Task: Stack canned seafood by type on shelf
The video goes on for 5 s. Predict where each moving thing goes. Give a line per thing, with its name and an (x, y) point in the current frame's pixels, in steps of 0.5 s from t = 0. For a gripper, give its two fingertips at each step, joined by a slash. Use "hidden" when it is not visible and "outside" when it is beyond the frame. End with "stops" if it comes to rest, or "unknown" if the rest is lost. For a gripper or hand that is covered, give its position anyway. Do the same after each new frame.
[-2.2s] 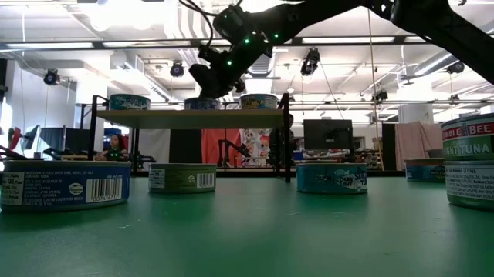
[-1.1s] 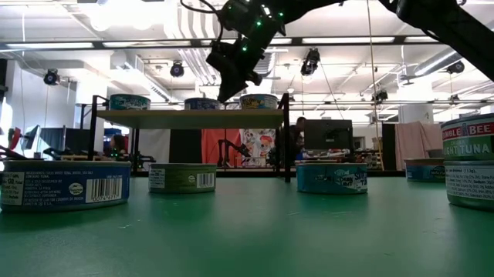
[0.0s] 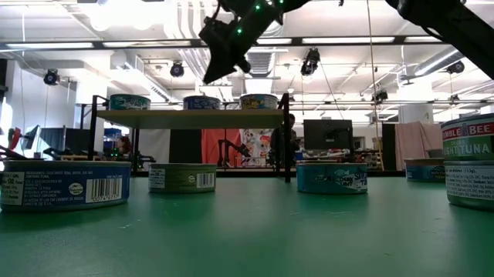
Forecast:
robot's right gripper: (204, 82)/(204, 82) (190, 97)/(190, 97) (190, 99)/(190, 99) (193, 101)/(193, 101) (194, 102)/(195, 102) (198, 104)/(198, 104) (203, 106)/(203, 106) (204, 95)/(204, 95) (206, 104)/(206, 104) (208, 106)/(208, 106) (213, 102)/(213, 102)

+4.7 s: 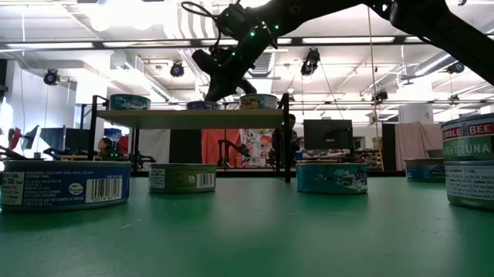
robot's right gripper: (206, 102)/(206, 102) (214, 104)/(215, 104) (206, 99)/(207, 99) (199, 93)/(199, 93) (190, 89)/(190, 89) (208, 105)/(208, 105) (212, 104)/(212, 104) (221, 103)/(221, 103) (222, 104)/(222, 104) (218, 102)/(218, 102) (216, 99)/(216, 99)

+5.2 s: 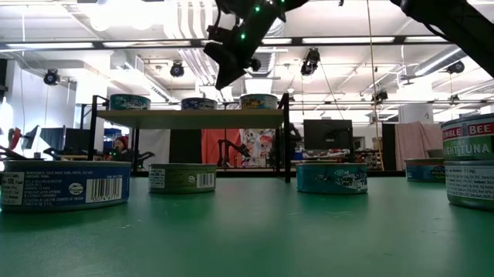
robot's right gripper: (217, 90)/(218, 90) (214, 102)/(214, 102) (215, 104)/(216, 104) (210, 101)/(211, 101) (206, 92)/(206, 92) (205, 94)/(205, 94) (198, 98)/(198, 98) (199, 101)/(199, 101) (203, 103)/(203, 103) (205, 104)/(205, 104) (205, 109)/(205, 109)

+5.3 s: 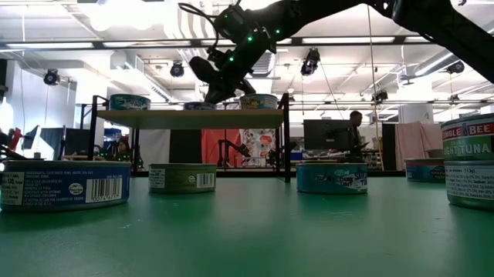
robot's left gripper: outside outside outside outside outside outside (184, 26)/(184, 26) (191, 81)/(191, 81) (196, 98)/(196, 98) (200, 105)/(200, 105) (197, 107)/(197, 107)
robot's right gripper: (206, 108)/(206, 108) (209, 109)/(210, 109) (206, 93)/(206, 93) (207, 51)/(208, 51) (247, 28)/(247, 28) (288, 56)/(288, 56) (296, 63)/(296, 63) (302, 68)/(302, 68) stops

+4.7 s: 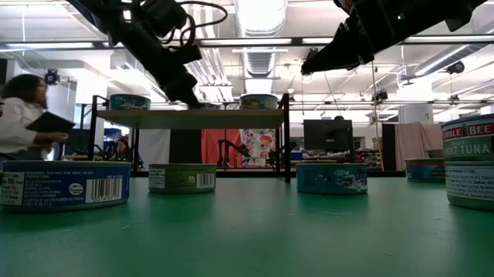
robot's left gripper: (199, 107)/(199, 107) (197, 108)/(197, 108) (197, 107)/(197, 107) (197, 111)/(197, 111) (196, 102)/(196, 102) (192, 76)/(192, 76) (169, 31)/(169, 31) (124, 52)/(124, 52) (45, 25)/(45, 25) (38, 53)/(38, 53) (96, 73)/(96, 73)
robot's right gripper: (302, 71)/(302, 71) (302, 71)/(302, 71) (302, 71)/(302, 71) (303, 72)/(303, 72) (303, 73)/(303, 73) (303, 74)/(303, 74) (297, 59)/(297, 59) (280, 37)/(280, 37) (318, 79)/(318, 79) (412, 70)/(412, 70) outside

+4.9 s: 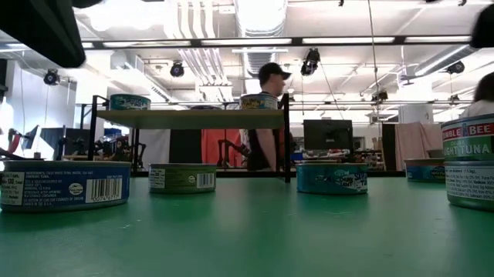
robot's left gripper: (81, 63)/(81, 63) (140, 90)/(140, 90) (175, 83)/(175, 83) (165, 22)/(165, 22) (215, 37)/(215, 37) (277, 47)/(277, 47) (296, 73)/(296, 73) (289, 83)/(289, 83) (168, 153)/(168, 153) (170, 161)/(170, 161) (173, 160)/(173, 160)
robot's right gripper: outside outside (472, 102)/(472, 102) (473, 75)/(473, 76) outside outside outside outside outside outside outside

